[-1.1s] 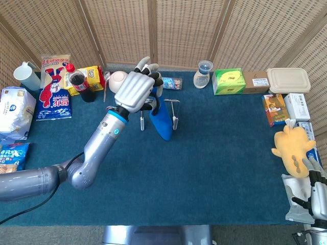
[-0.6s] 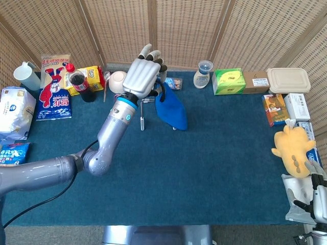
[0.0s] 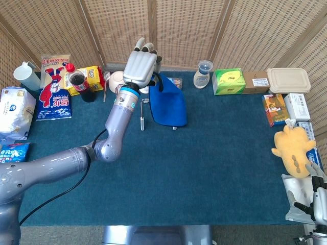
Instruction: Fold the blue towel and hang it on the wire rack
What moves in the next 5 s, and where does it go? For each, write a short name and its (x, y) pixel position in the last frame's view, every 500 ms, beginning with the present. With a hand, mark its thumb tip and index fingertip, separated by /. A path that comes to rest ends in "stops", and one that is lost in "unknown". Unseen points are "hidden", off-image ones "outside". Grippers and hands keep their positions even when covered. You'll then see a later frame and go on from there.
blue towel: (168, 101) (167, 99) (167, 101) (166, 101) (163, 96) (162, 97) (157, 106) (156, 107) (158, 101) stops
left robot hand: (157, 79)/(158, 72) (155, 75)/(155, 67) (155, 79)/(156, 72) (150, 78)/(151, 71) (144, 73)/(145, 66) (145, 77)/(147, 68) (141, 87)/(143, 79) (140, 85)/(143, 77) (147, 78)/(150, 70) (152, 75)/(154, 68) (153, 75)/(156, 61)
right robot hand: (289, 191)/(306, 164) (290, 192)/(307, 165) (290, 193)/(307, 166) (290, 192)/(307, 165) (287, 191)/(303, 164) (285, 190)/(301, 163) (283, 190)/(298, 163) (284, 191)/(299, 164) (287, 193)/(303, 166) (289, 193)/(305, 167) (289, 194)/(306, 167)

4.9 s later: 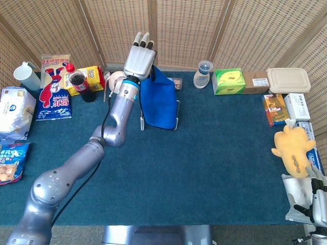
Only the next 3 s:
blue towel: (158, 100) (160, 106) (159, 110) stops
left robot hand: (152, 73)/(153, 66) (158, 80)/(169, 42) (158, 75)/(168, 42) (141, 85)/(149, 54) (88, 123)/(89, 91) (47, 164)/(39, 132) (9, 200)/(2, 166)
right robot hand: (289, 194)/(306, 167) (289, 194)/(307, 167) (290, 194)/(308, 167) (286, 187)/(301, 159) (276, 180)/(288, 150) (273, 179)/(281, 150) (273, 179)/(279, 149)

